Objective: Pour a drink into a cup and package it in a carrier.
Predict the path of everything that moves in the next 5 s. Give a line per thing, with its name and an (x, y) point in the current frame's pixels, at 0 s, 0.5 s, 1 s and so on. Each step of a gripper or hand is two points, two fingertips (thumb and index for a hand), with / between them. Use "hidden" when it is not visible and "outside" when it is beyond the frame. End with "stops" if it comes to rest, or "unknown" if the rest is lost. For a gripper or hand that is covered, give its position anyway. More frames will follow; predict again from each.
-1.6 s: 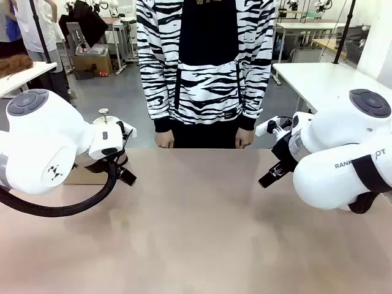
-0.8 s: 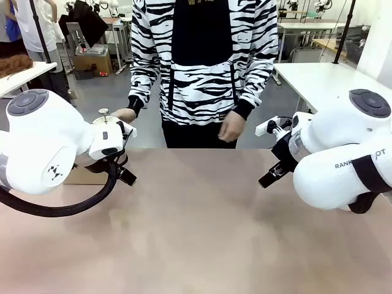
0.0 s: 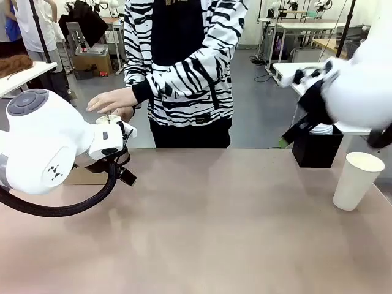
hand on the right: (99, 111)/(86, 109) (98, 115)/(85, 115) (98, 118)/(84, 119) (98, 119)/(84, 120) (98, 120)/(84, 121) (99, 121)/(85, 122) (100, 122)/(86, 122) stops
robot's right gripper: (301, 132)/(281, 144) (338, 125)/(330, 138) (337, 132)/(333, 145) (345, 131)/(341, 145) (387, 140)/(387, 152) outside (374, 170)/(380, 183) (371, 171)/(376, 184) (365, 172)/(370, 185) (355, 173)/(361, 185) (341, 173)/(348, 186)

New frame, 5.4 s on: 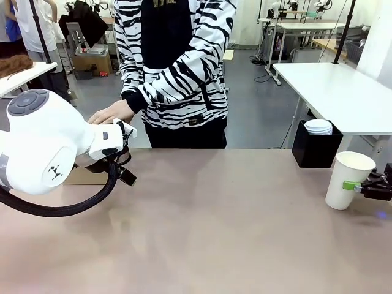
white paper cup: (348, 180) (349, 180) (338, 151) (290, 117) (242, 122) (235, 132) stops
glass French press: (113, 140) (119, 125) (131, 102) (143, 91) (168, 88) (194, 92) (203, 97) (210, 101) (210, 101) (212, 100) (214, 100)
hand on the left: (122, 115)/(120, 124) (126, 104)/(123, 113) (130, 77)/(126, 86) (137, 64)/(134, 73) (160, 64)/(158, 74) (183, 69)/(185, 78) (202, 71)/(199, 83) (218, 73)/(211, 87) (223, 75)/(216, 87) (227, 74)/(221, 86) (231, 73)/(224, 85)
hand on the right: (101, 123)/(87, 124) (109, 105)/(96, 105) (125, 75)/(113, 74) (141, 62)/(129, 59) (173, 59)/(162, 55) (194, 53)/(201, 62) (207, 62)/(219, 73) (218, 69)/(234, 83) (219, 69)/(236, 87) (221, 70)/(238, 88) (222, 70)/(241, 89)
robot's right gripper: (338, 172)/(344, 184) (337, 172)/(343, 183) (339, 142)/(340, 150) (282, 109)/(276, 114) (240, 116)/(231, 120) (234, 127)/(225, 131) stops

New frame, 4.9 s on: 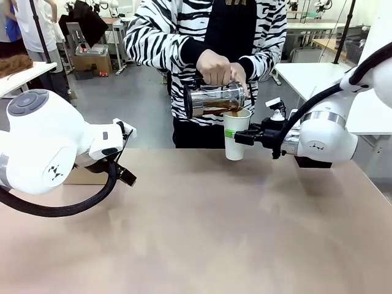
glass French press: (214, 100) (213, 101) (209, 104) (189, 112) (150, 125) (111, 138) (103, 140) stops
hand on the left: (232, 72)/(225, 85) (226, 74)/(219, 86) (206, 81)/(204, 92) (177, 91)/(179, 101) (149, 101)/(149, 110) (120, 111)/(118, 119) (130, 131)/(127, 137) (154, 146)/(151, 151) (180, 146)/(175, 151) (208, 139)/(209, 145) (221, 154)/(228, 162)
hand on the right: (223, 70)/(241, 89) (220, 69)/(240, 87) (205, 67)/(222, 81) (178, 73)/(187, 82) (146, 92)/(144, 96) (114, 111)/(102, 110) (165, 121)/(160, 126) (224, 124)/(227, 134) (295, 105)/(307, 105) (311, 115)/(322, 120) (260, 102)/(269, 111)

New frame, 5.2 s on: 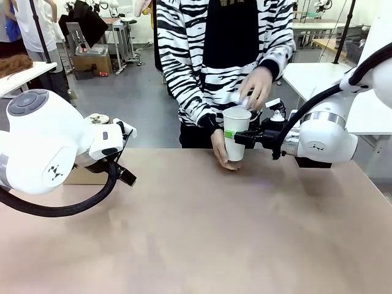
white paper cup: (236, 134) (236, 134) (236, 135) (236, 135) (236, 135) (236, 135) (236, 135) (236, 135) (236, 135) (244, 118) (261, 89)
glass French press: (103, 140) (103, 140) (103, 140) (103, 140) (103, 140) (103, 140) (103, 140) (103, 140) (103, 140) (124, 135) (172, 124)
white plastic lid: (244, 100) (241, 106) (239, 111) (237, 114) (237, 114) (237, 114) (237, 114) (238, 114) (238, 114) (246, 94) (265, 60)
hand on the left: (227, 160)/(236, 169) (228, 158)/(231, 166) (230, 155)/(227, 163) (230, 155)/(225, 162) (229, 156)/(225, 162) (230, 156)/(226, 162) (212, 146)/(213, 153) (165, 143)/(164, 147) (121, 128)/(112, 129) (128, 111)/(118, 112) (174, 102)/(169, 106)
hand on the right: (240, 97)/(248, 108) (232, 103)/(240, 113) (225, 110)/(231, 118) (221, 113)/(228, 120) (221, 114)/(229, 120) (220, 115)/(229, 121) (237, 109)/(245, 118) (242, 115)/(246, 125) (234, 122)/(238, 131) (235, 122)/(239, 129) (239, 123)/(241, 128)
robot's right gripper: (235, 128)/(226, 133) (235, 128)/(226, 133) (235, 128)/(226, 133) (236, 128)/(227, 133) (235, 128)/(226, 133) (236, 129)/(227, 133) (235, 128)/(226, 133) (235, 128)/(226, 133) (235, 128)/(226, 133) (237, 121)/(228, 126) (258, 80)/(249, 83)

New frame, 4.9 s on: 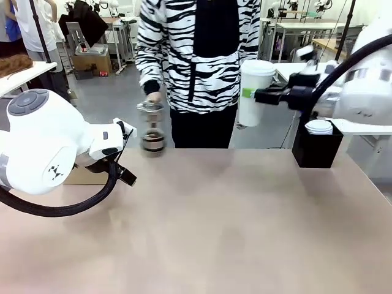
white paper cup: (254, 94) (288, 67) (295, 69) stops
glass French press: (152, 128) (254, 106) (315, 84) (318, 65) (336, 61) (348, 63) (351, 64) (355, 66) stops
white plastic lid: (258, 67) (294, 31) (301, 32) stops
hand on the left: (157, 104)/(151, 107) (243, 98)/(240, 105) outside outside outside outside outside outside outside outside outside
robot's left gripper: (134, 185)/(114, 171) (134, 184)/(114, 171) (134, 184)/(114, 171) (134, 184)/(114, 171) (134, 184)/(113, 171) (117, 160)/(92, 149) (96, 116)/(65, 109) (91, 116)/(61, 113) (84, 125)/(64, 123) (78, 126)/(68, 125) (76, 127)/(75, 126)
robot's right gripper: (252, 87)/(243, 91) (285, 58)/(277, 63) (289, 61)/(281, 66) stops

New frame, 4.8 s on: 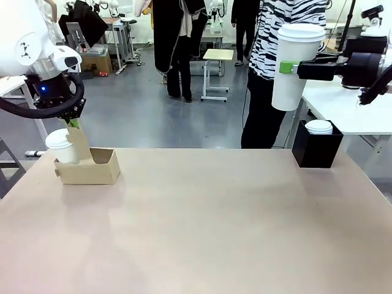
white paper cup: (295, 69) (295, 69) (295, 69) (295, 69) (295, 69) (295, 69) (295, 69) (295, 69) (295, 69) (289, 79) (273, 104)
white plastic lid: (301, 32) (301, 32) (301, 32) (301, 32) (301, 32) (301, 32) (301, 32) (301, 32) (301, 32) (294, 43) (276, 71)
cardboard cup carrier: (86, 159) (85, 159) (81, 153) (88, 138) (124, 150) (164, 174) (197, 195) (197, 200) stops
white lidded cup: (67, 153) (65, 152) (60, 144) (64, 129) (100, 140) (143, 163) (178, 185) (179, 190) stops
hand on the left: outside outside (267, 90)/(262, 92) (240, 86)/(237, 89) (224, 83)/(221, 87) outside outside outside outside outside (179, 107)/(177, 111)
hand on the right: outside outside outside outside (268, 86)/(270, 90) (253, 85)/(255, 89) (239, 86)/(241, 89) (240, 92)/(243, 94) (238, 96)/(240, 98) (234, 100)/(235, 102) (237, 102)/(239, 106)
robot's left gripper: (78, 126)/(72, 126) (77, 127)/(76, 127) (74, 122)/(73, 122) (78, 98)/(77, 98) (117, 105)/(116, 105) (175, 135)/(174, 135) (197, 155)/(196, 155) (200, 164)/(199, 164) (199, 163)/(198, 163) (214, 161)/(186, 159) (196, 142)/(167, 138)
robot's right gripper: (289, 61)/(281, 65) (289, 61)/(281, 65) (289, 61)/(281, 65) (289, 60)/(281, 65) (290, 60)/(281, 65) (289, 60)/(281, 65) (289, 60)/(281, 65) (289, 60)/(281, 65) (289, 60)/(281, 65) (289, 60)/(281, 65) (266, 93)/(264, 99)

